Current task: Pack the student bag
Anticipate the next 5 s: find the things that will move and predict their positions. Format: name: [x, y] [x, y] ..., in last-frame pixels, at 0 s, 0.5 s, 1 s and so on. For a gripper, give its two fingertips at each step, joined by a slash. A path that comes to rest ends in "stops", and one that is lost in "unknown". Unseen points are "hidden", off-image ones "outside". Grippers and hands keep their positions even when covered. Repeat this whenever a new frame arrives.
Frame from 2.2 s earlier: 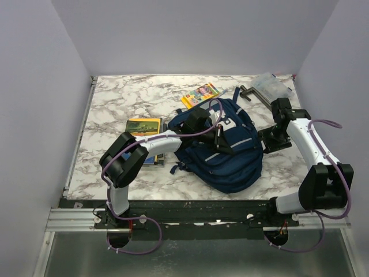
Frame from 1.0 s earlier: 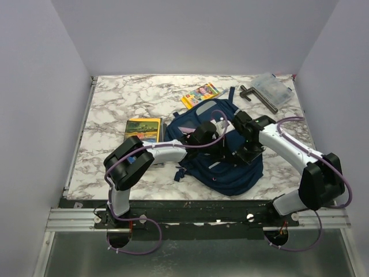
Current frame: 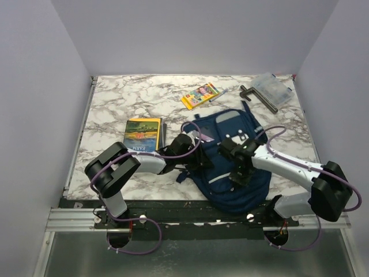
navy blue backpack: [231, 160] [225, 166] [224, 166] [241, 161] [244, 162] [244, 162] [244, 161] stops
robot's left gripper: [209, 168]/[214, 166] [199, 165]/[207, 163] [191, 168]/[202, 167] [216, 151]/[226, 150] [182, 131]/[193, 131] [168, 143]/[179, 144] [174, 153]/[182, 153] [193, 162]/[202, 171] [211, 162]/[218, 173] [207, 166]/[213, 177] [214, 165]/[220, 174]
robot's right gripper: [236, 188]/[236, 188] [222, 190]/[229, 193] [221, 162]/[238, 166] [231, 172]/[246, 177] [216, 158]/[236, 153] [230, 177]/[240, 159] [235, 190]/[237, 175] [235, 173]/[235, 173] [236, 171]/[236, 171] stops

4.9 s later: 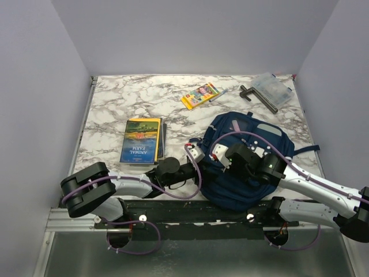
robot's left gripper: [212, 165]/[218, 174] [220, 170]/[221, 173] [221, 170]/[223, 174] [221, 164]/[221, 164] [203, 155]/[203, 155] [214, 139]/[214, 139] [175, 119]/[188, 120] [157, 115]/[171, 117] [162, 123]/[175, 126] stops
robot's right gripper: [236, 169]/[236, 169] [237, 170]/[237, 170] [237, 170]/[237, 170] [237, 168]/[237, 168] [237, 167]/[237, 167] [234, 166]/[234, 166] [216, 160]/[228, 146] [213, 104]/[228, 111] [221, 93]/[231, 101] [215, 91]/[228, 98] [205, 73]/[220, 78]

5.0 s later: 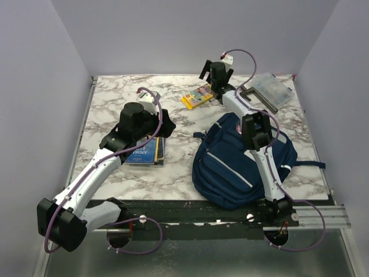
yellow crayon box: [200, 96] [198, 98] [186, 104] [187, 104] [184, 110] [182, 117] [183, 118] [182, 119] [177, 124] [170, 128] [168, 128]
robot's left gripper: [162, 122]/[175, 125] [162, 122]/[175, 125] [162, 122]/[175, 124] [162, 122]/[176, 125] [166, 128]/[179, 126] [171, 131]/[183, 123] [172, 128]/[185, 121] [178, 131]/[189, 124] [175, 133]/[186, 125] [168, 142]/[179, 134] [163, 134]/[178, 128]
robot's right gripper: [204, 73]/[219, 78] [197, 81]/[209, 86] [194, 113]/[205, 115] [195, 89]/[208, 92] [187, 100]/[195, 102] [190, 122]/[200, 125] [193, 119]/[200, 122] [192, 125]/[196, 127] [187, 132]/[190, 133] [177, 139]/[180, 140] [173, 141]/[176, 143]

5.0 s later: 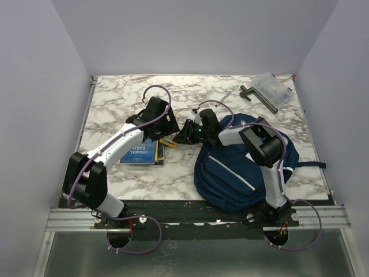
yellow crayon box: [168, 128] [168, 128] [168, 128] [170, 130] [173, 127] [175, 126] [175, 125] [173, 127] [170, 131] [170, 136] [184, 149]
robot's left gripper: [164, 135]/[178, 129] [159, 112]/[175, 109] [160, 110]/[174, 107] [166, 121]/[177, 118] [171, 128]/[176, 126] [173, 128]/[177, 127] [175, 127]/[177, 126] [172, 125]/[174, 125] [168, 135]/[170, 134] [167, 138]/[169, 138] [179, 149]/[180, 148]
robot's right gripper: [173, 141]/[176, 143] [173, 141]/[176, 143] [173, 141]/[176, 143] [173, 141]/[175, 143] [172, 142]/[175, 143] [176, 143]/[180, 144] [194, 142]/[208, 136] [212, 170]/[220, 159] [211, 175]/[219, 163] [216, 167]/[220, 162] [218, 155]/[218, 155]

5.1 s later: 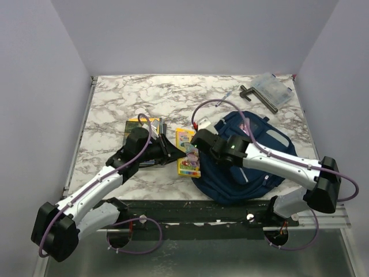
navy blue backpack: [244, 158] [234, 158] [235, 159] [233, 160] [232, 160] stops
yellow crayon box: [188, 152] [201, 158] [209, 158] [216, 162] [216, 163] hidden hidden hidden hidden hidden hidden
blue and white pen: [223, 99] [223, 99] [223, 99] [223, 99] [223, 99] [223, 99] hidden hidden hidden [212, 104] [197, 127]
robot's left gripper: [184, 155]/[185, 154] [198, 160]/[199, 159] [211, 162]/[212, 161] [220, 164]/[221, 162] [204, 171]/[215, 161] [172, 161]/[185, 159] [171, 158]/[187, 162] [168, 158]/[184, 163] [166, 156]/[182, 159] [168, 145]/[178, 140] [185, 143]/[189, 136]
robot's right gripper: [217, 150]/[217, 150] [209, 145]/[209, 145] [209, 145]/[209, 145] [207, 145]/[207, 145] [208, 145]/[208, 145] [189, 151]/[203, 148] [209, 104]/[224, 110] [209, 101]/[221, 105] [217, 103]/[217, 103] [212, 109]/[212, 109] [204, 136]/[204, 136]

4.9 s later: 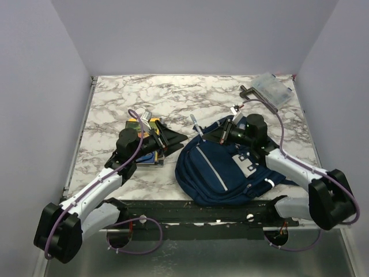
blue and white pen: [197, 127] [195, 125] [189, 129] [171, 138] [165, 152] [182, 162] [195, 164] [201, 164] [204, 164] hidden hidden
robot's left gripper: [183, 143]/[187, 136] [192, 136]/[194, 131] [196, 130]/[196, 130] [174, 137]/[174, 137] [165, 153]/[165, 153] [185, 164]/[185, 164] [205, 163]/[205, 162] [205, 164]/[205, 164] [203, 167]/[214, 160] [183, 153]/[194, 150] [190, 134]/[198, 131]
robot's right gripper: [204, 137]/[204, 137] [201, 137]/[201, 137] [197, 141]/[197, 141] [203, 148]/[215, 146] [207, 170]/[212, 167] [214, 156]/[214, 156] [211, 156]/[211, 156] [212, 157]/[212, 157] [212, 156]/[212, 156] [201, 170]/[211, 165] [203, 143]/[215, 145]

